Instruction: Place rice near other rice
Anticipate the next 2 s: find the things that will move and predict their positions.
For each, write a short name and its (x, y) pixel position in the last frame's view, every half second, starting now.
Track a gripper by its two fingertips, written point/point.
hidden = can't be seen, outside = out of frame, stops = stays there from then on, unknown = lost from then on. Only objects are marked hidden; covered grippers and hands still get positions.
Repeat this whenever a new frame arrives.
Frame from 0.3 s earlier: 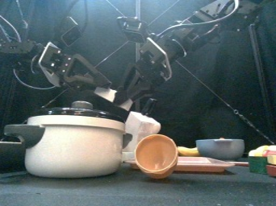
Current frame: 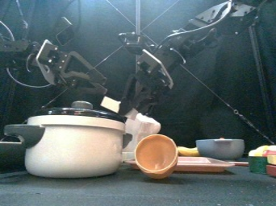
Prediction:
white rice block: (119, 108) (120, 136) (115, 146) hidden hidden
left gripper: (106, 80)/(106, 92) (90, 71)/(91, 85) (88, 71)/(89, 86) stops
right gripper: (122, 115)/(122, 106) (124, 141)/(119, 132) (120, 150)/(116, 141) (119, 152)/(114, 144) (119, 154)/(112, 145)

